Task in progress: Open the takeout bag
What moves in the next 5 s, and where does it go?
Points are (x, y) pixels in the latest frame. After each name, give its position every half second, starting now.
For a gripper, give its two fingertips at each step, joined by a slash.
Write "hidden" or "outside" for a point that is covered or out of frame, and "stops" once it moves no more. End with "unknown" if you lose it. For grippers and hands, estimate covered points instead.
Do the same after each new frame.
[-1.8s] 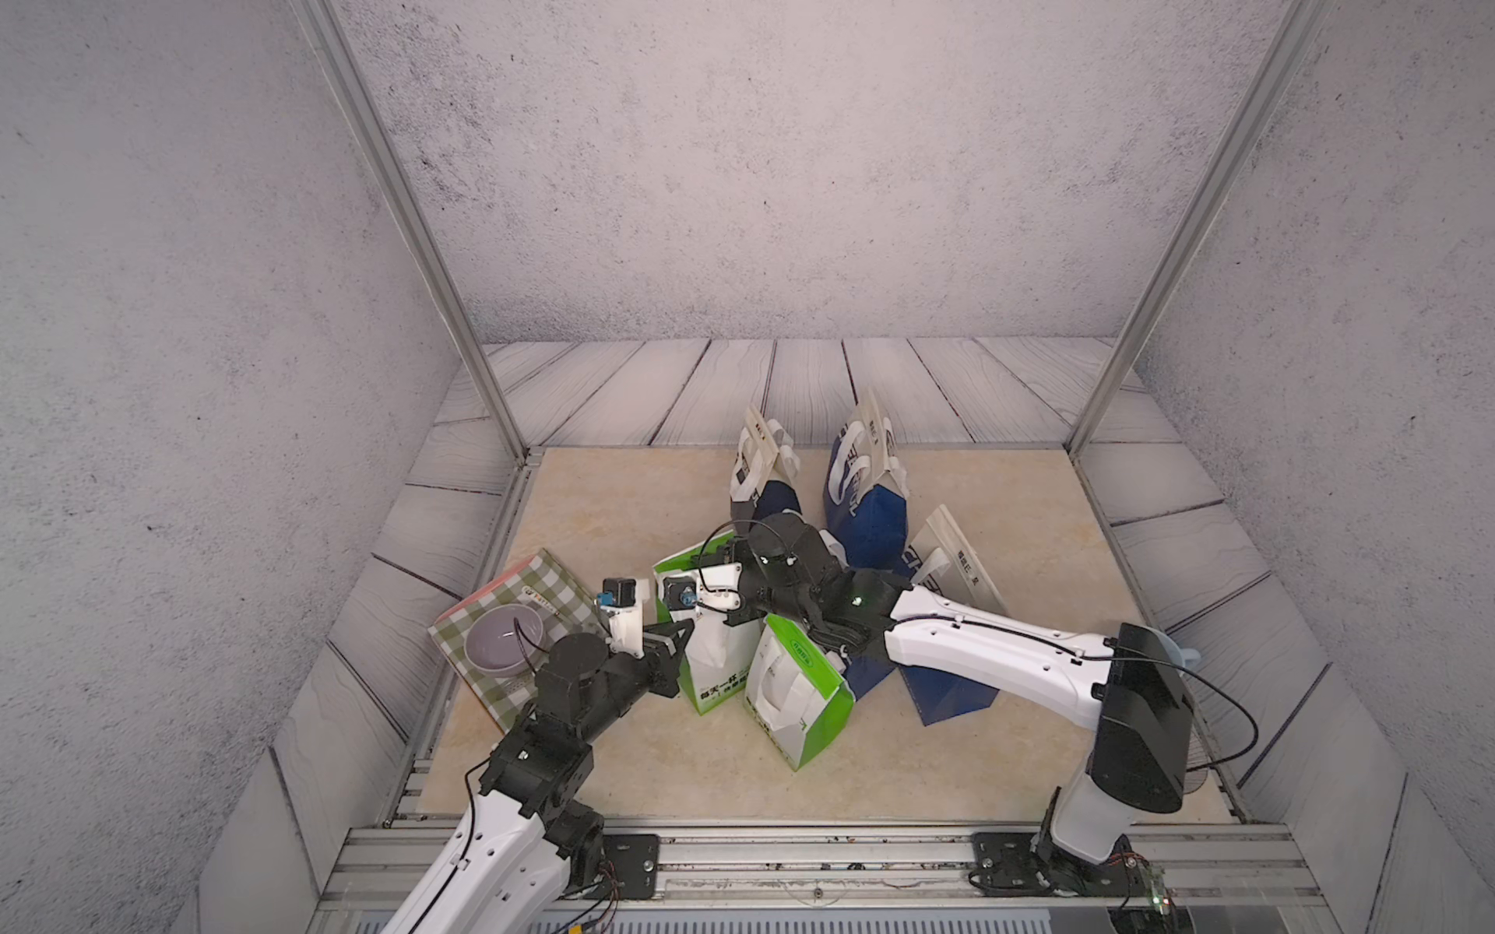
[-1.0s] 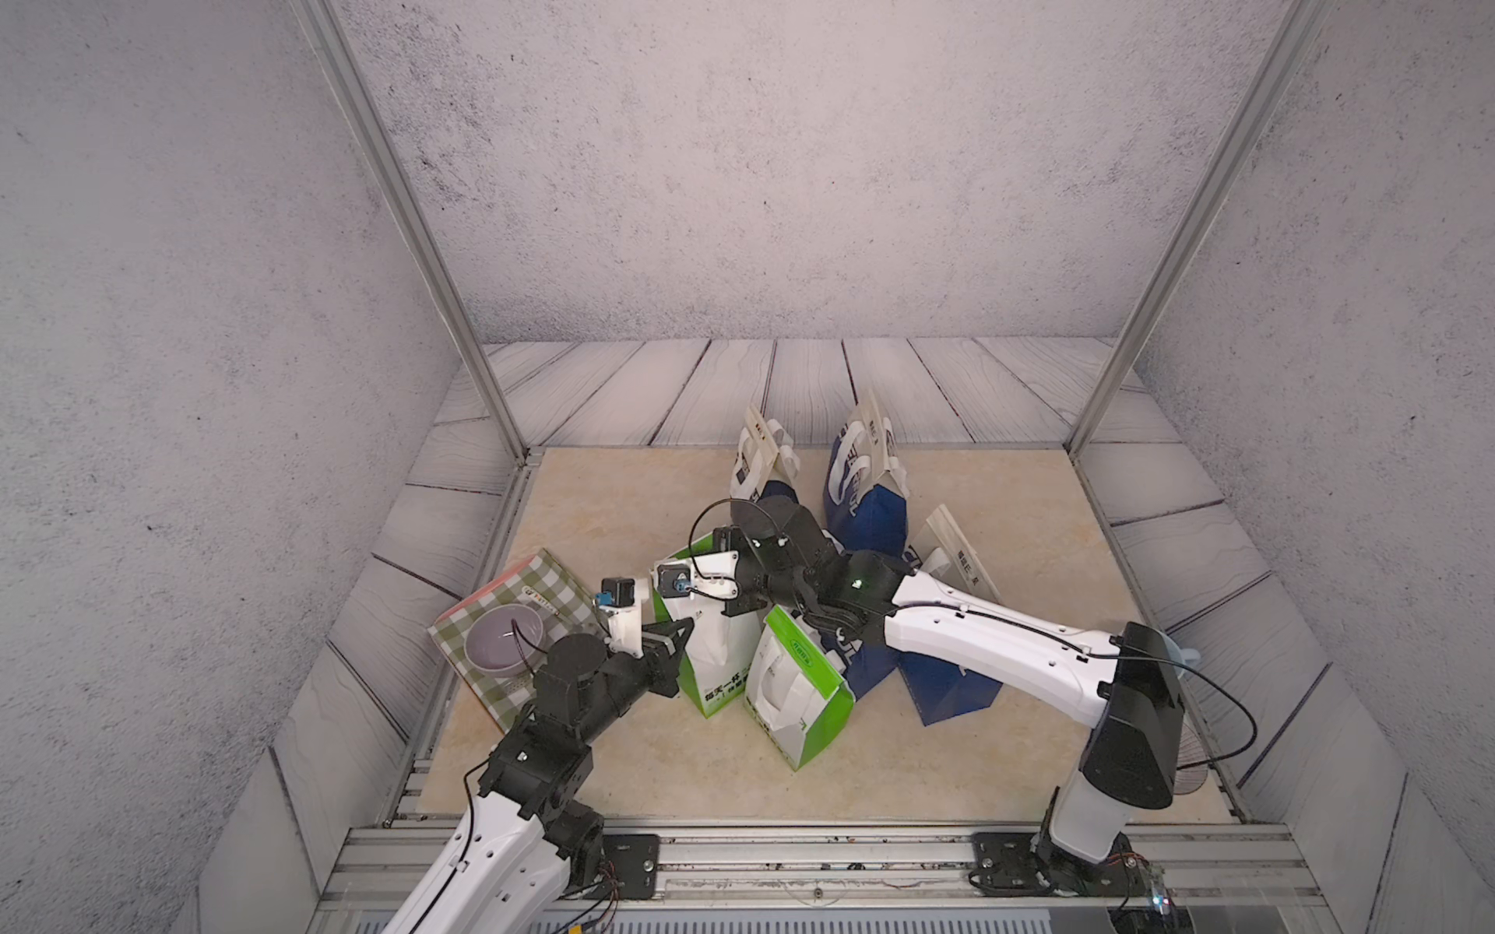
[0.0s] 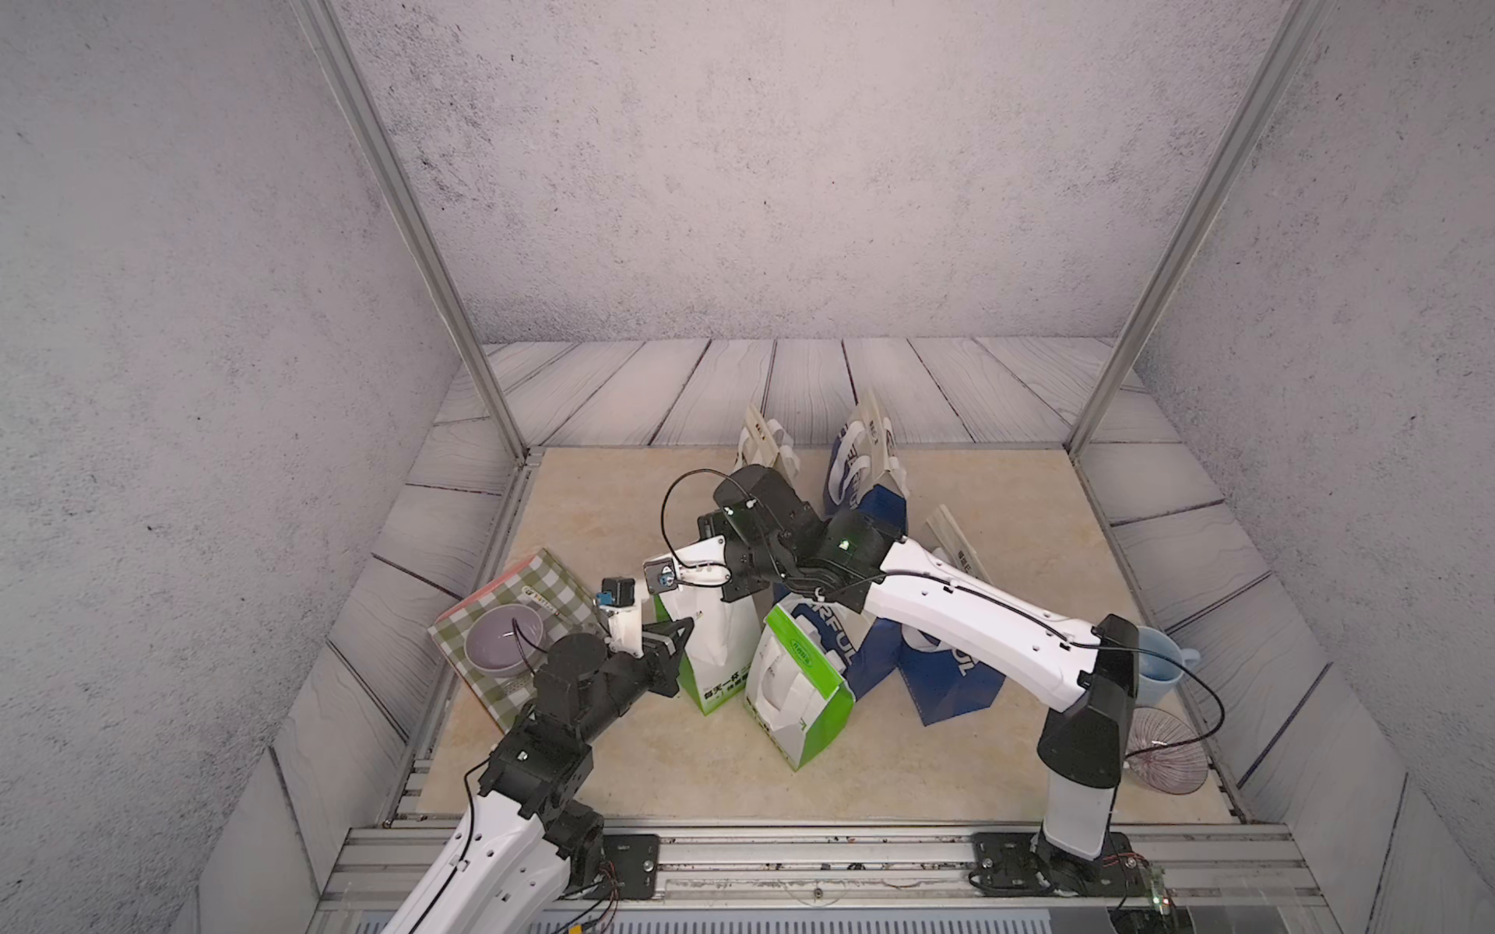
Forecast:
green and white takeout bag: (710, 626) (708, 621) (706, 621) (707, 623) (709, 620) (708, 593) (635, 500) (570, 448) (547, 433) stops
robot's left gripper: (690, 621)/(691, 622) (691, 623)/(692, 624) (684, 624)/(697, 627) (675, 603)/(702, 610) (697, 602)/(699, 602) (689, 558)/(691, 558) (614, 465)/(615, 465) (538, 409)/(540, 409) (518, 397)/(520, 396) (524, 395)/(536, 392) (529, 419)/(562, 408)
robot's right gripper: (695, 547)/(695, 547) (694, 531)/(694, 530) (691, 530)/(690, 516) (692, 526)/(695, 508) (749, 559)/(756, 536) (800, 602)/(809, 580) (826, 626)/(835, 604) (839, 651)/(847, 629) (843, 666)/(851, 645) (832, 662)/(839, 642) (822, 636)/(834, 607)

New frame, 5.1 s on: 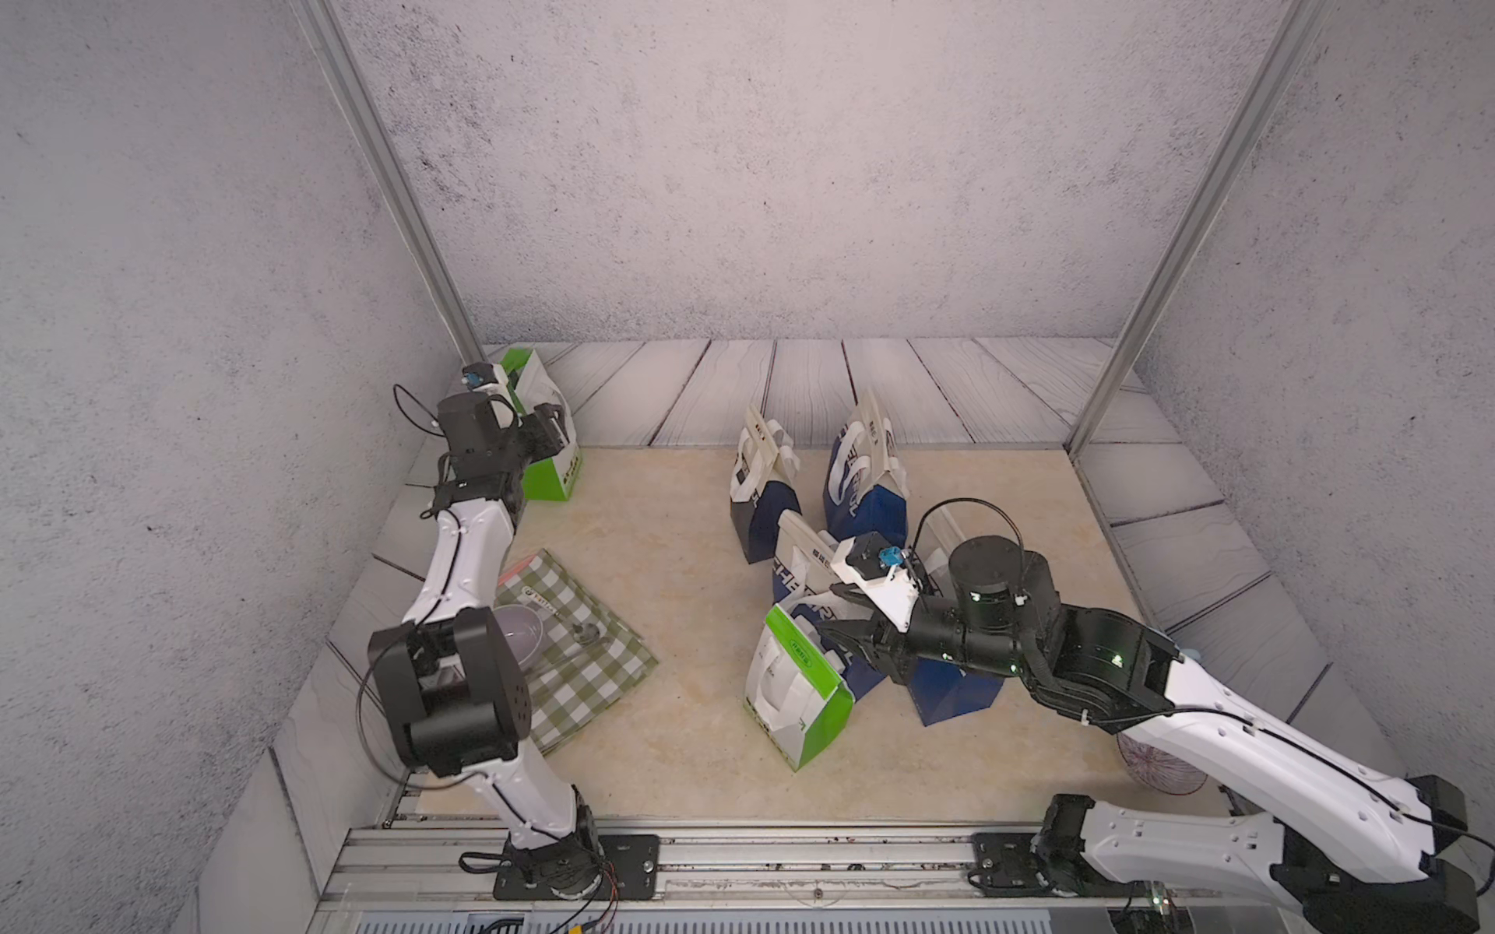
green and white takeout bag: (799, 689) (799, 689) (797, 689) (764, 675) stops
robot's left gripper: (526, 420)/(562, 408) (602, 536)/(634, 532) (649, 610)/(667, 605) (653, 618)/(674, 618) (678, 638)/(701, 646) (704, 649)/(725, 661) (722, 653)/(735, 663) (737, 665)/(738, 666) stops
robot's right gripper: (816, 623)/(832, 591) (793, 609)/(816, 582) (792, 648)/(805, 635) (753, 626)/(754, 625) (747, 625)/(746, 624) (745, 638)/(742, 620) (749, 631)/(747, 590) (773, 641)/(778, 602) (738, 646)/(744, 611) (727, 650)/(731, 617) (727, 632)/(733, 603)

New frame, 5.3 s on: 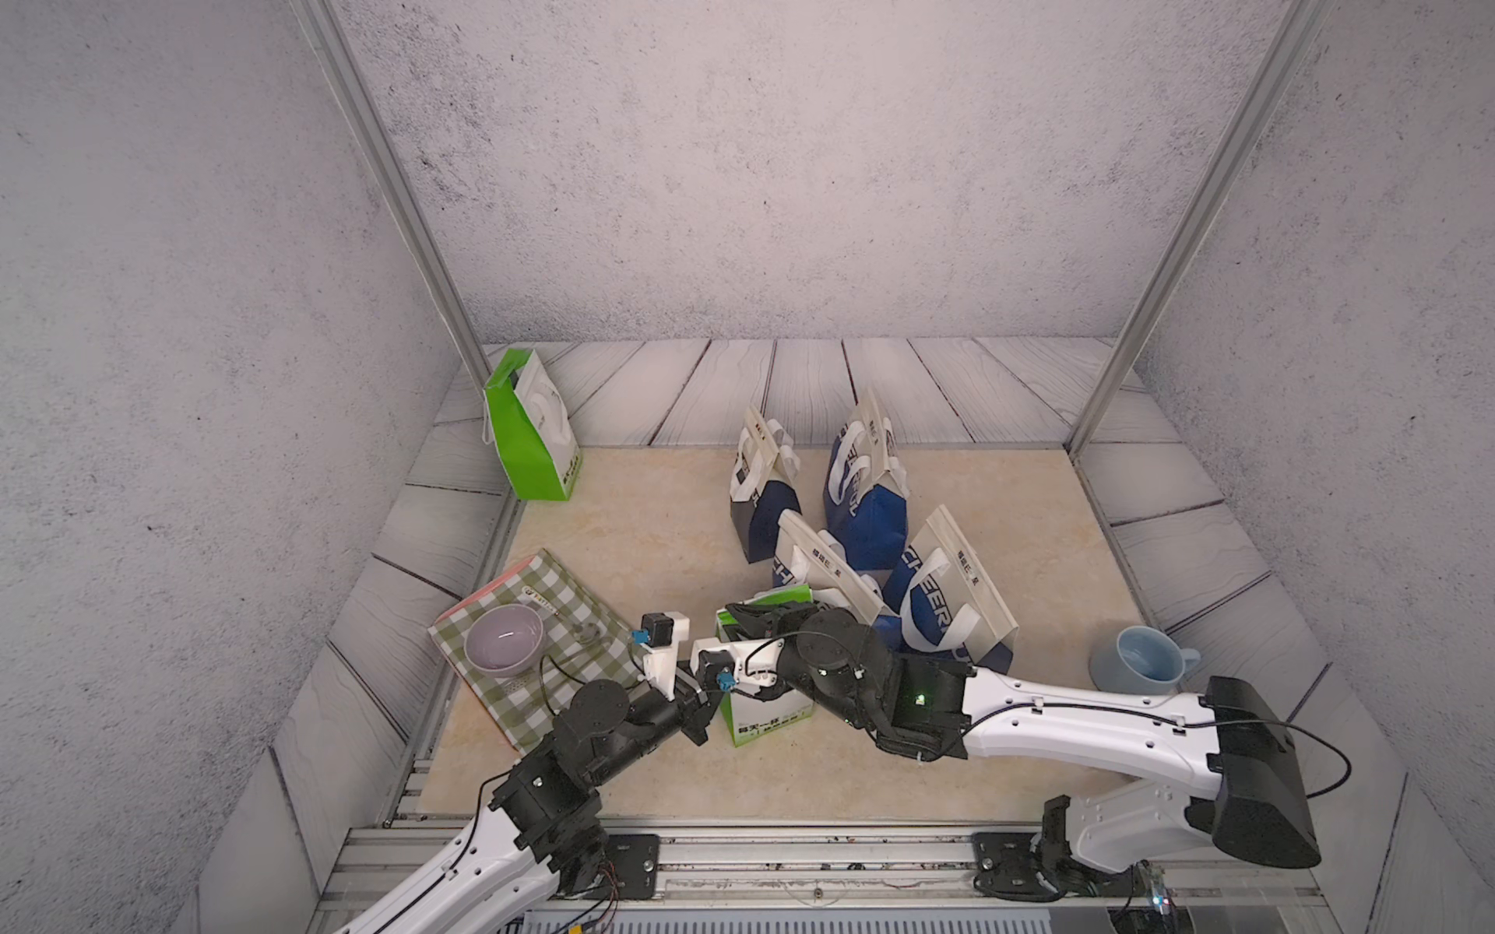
robot's right gripper: (728, 621)/(731, 606) (728, 618)/(731, 605) (734, 621)/(737, 608) (736, 618)/(736, 617) (738, 606)/(738, 605) (749, 605)/(749, 605) (749, 603)/(749, 603) (748, 604)/(748, 604) (761, 629)/(762, 608) (773, 626)/(774, 599) (761, 620)/(761, 592)

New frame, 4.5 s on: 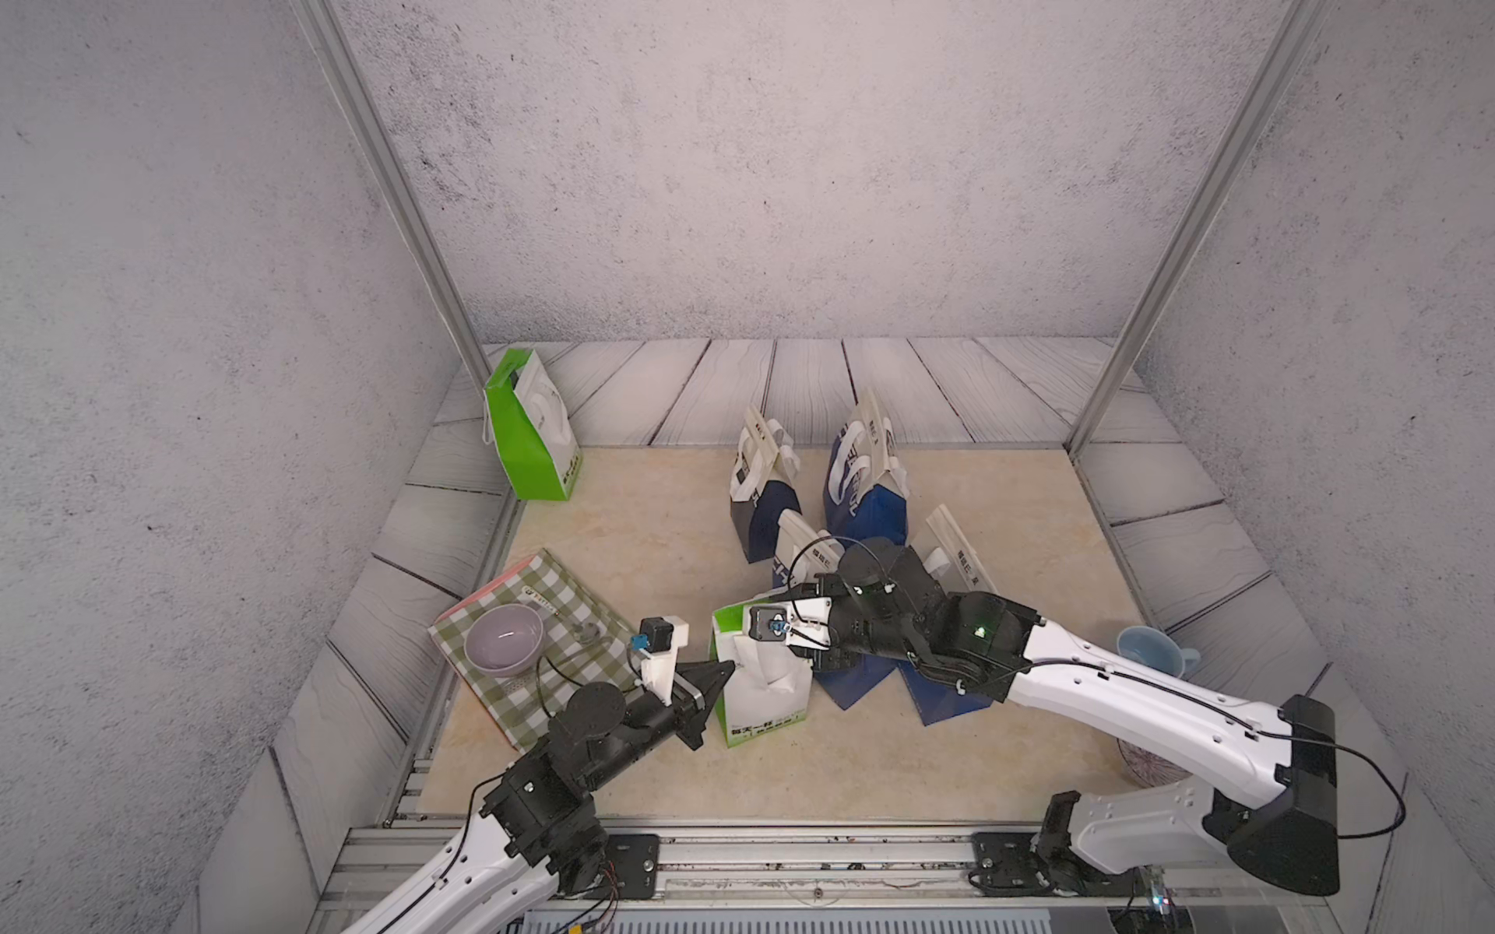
green and white takeout bag: (762, 668) (761, 664) (760, 660) (759, 659) (759, 660) (761, 664) (764, 664) (766, 662) (754, 644) (691, 560) (641, 491)
robot's left gripper: (731, 663)/(733, 664) (731, 662)/(733, 663) (731, 661)/(732, 662) (731, 659)/(733, 660) (731, 658)/(733, 659) (731, 663)/(732, 664) (720, 661)/(736, 671) (725, 637)/(747, 654) (737, 636)/(738, 637) (686, 542)/(688, 542) (608, 431)/(610, 431)
robot's right gripper: (773, 626)/(774, 599) (761, 620)/(761, 592) (757, 603)/(757, 589) (756, 595)/(756, 594) (748, 577)/(748, 577) (750, 549)/(750, 549) (750, 547)/(756, 530) (780, 542)/(790, 523) (824, 567)/(835, 548) (870, 598)/(883, 578) (881, 626)/(893, 606)

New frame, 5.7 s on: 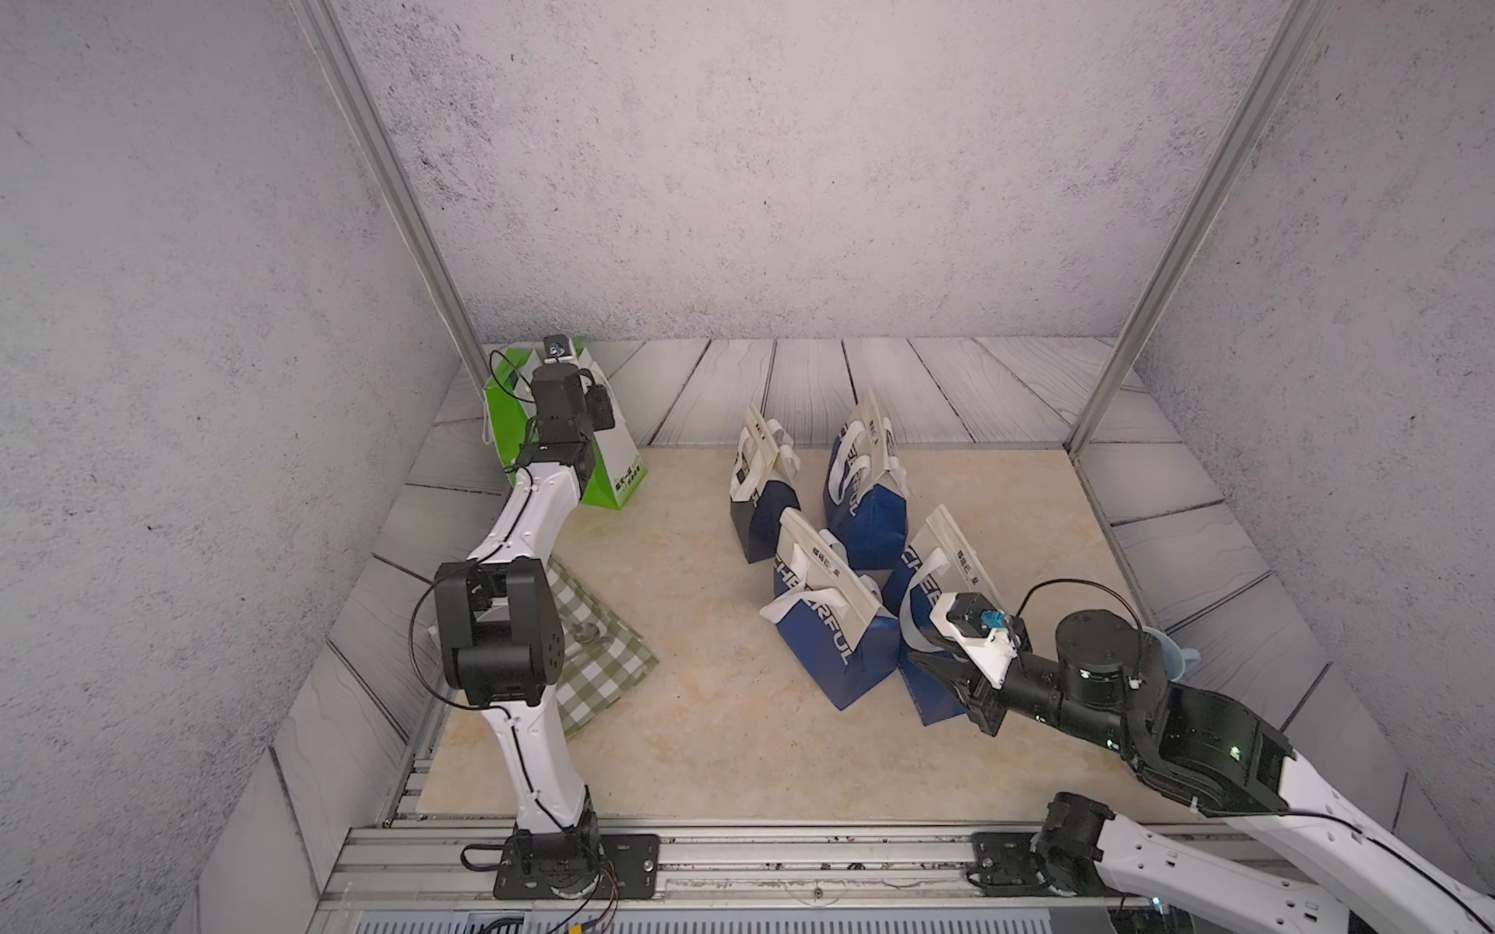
dark navy and beige takeout bag: (764, 488) (764, 488) (764, 488) (764, 488) (764, 488) (764, 488) (750, 494) (722, 553) (738, 640) (764, 668) (769, 673)
robot's left gripper: (579, 387)/(581, 387) (579, 399)/(597, 396) (591, 427)/(618, 419) (654, 569)/(678, 571) (648, 615)/(673, 621) (650, 617)/(675, 622) (650, 617)/(675, 622) (644, 619)/(670, 624) (652, 631)/(680, 638) (680, 636)/(702, 643) (712, 663)/(733, 674)
robot's right gripper: (910, 653)/(921, 633) (911, 654)/(923, 634) (875, 645)/(894, 617) (797, 522)/(827, 505) (771, 459)/(800, 452) (758, 457)/(782, 451) (753, 458)/(754, 457) (727, 510)/(727, 510) (755, 586)/(756, 586) (786, 623)/(786, 622) (793, 635)/(797, 625)

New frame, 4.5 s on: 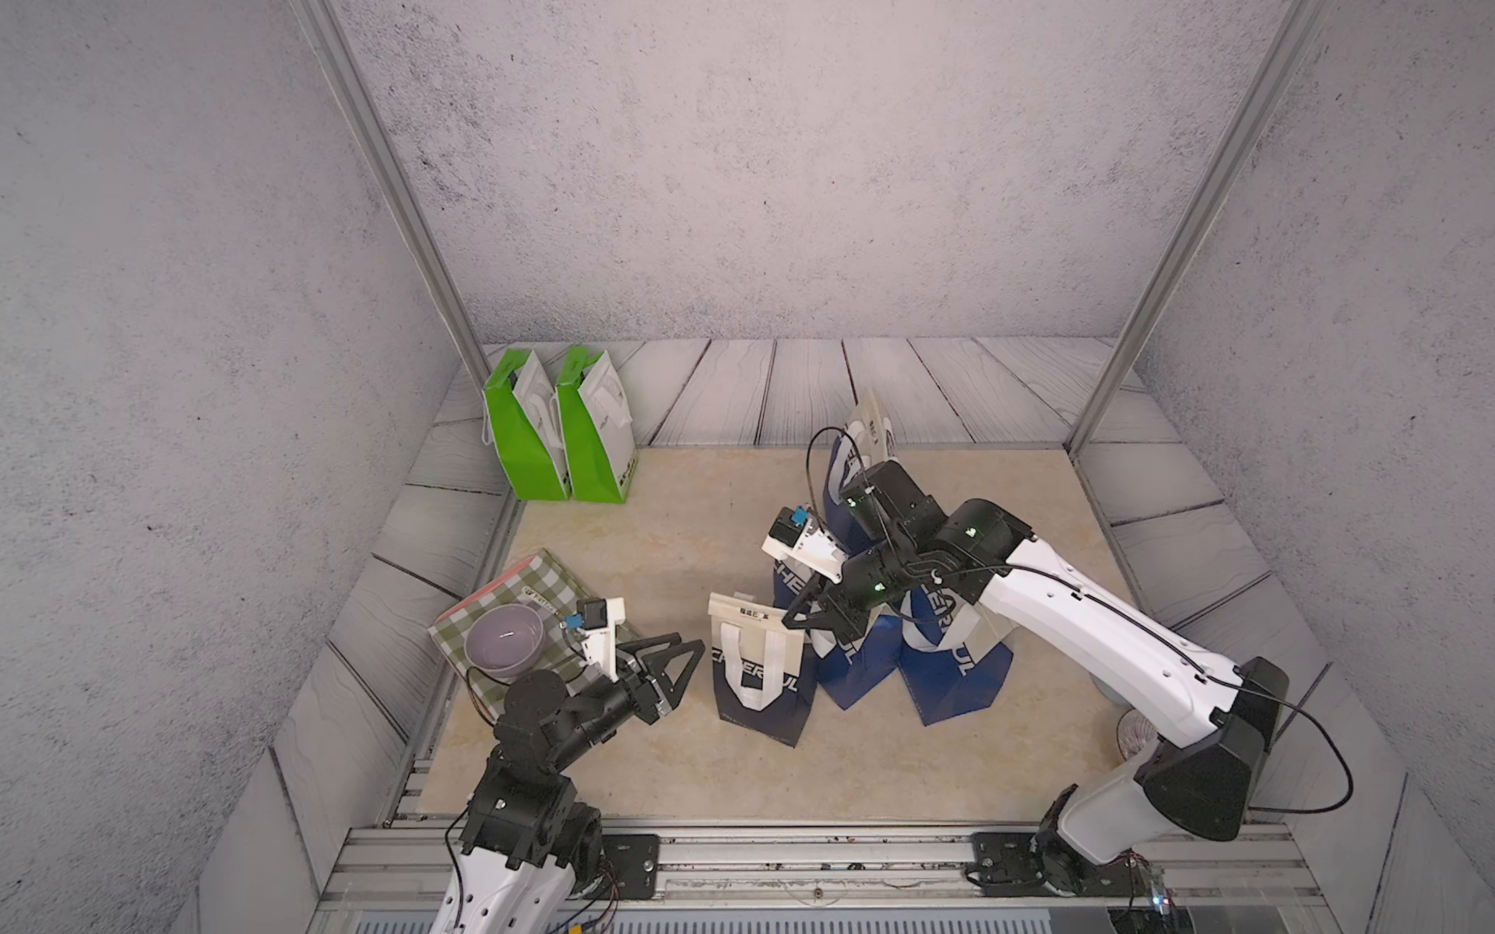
robot's left gripper: (680, 636)/(702, 643) (712, 663)/(733, 674) (724, 668)/(746, 684) (746, 684)/(758, 698) (753, 698)/(754, 699) (756, 690)/(757, 691) (757, 680)/(758, 680) stops
robot's right gripper: (786, 623)/(786, 622) (793, 635)/(797, 625) (800, 636)/(807, 617) (810, 615)/(819, 594) (803, 652)/(807, 622) (768, 664)/(770, 633) (748, 653)/(749, 627) (738, 635)/(742, 612) (738, 618)/(740, 606) (739, 614)/(739, 613) (748, 610)/(748, 609)

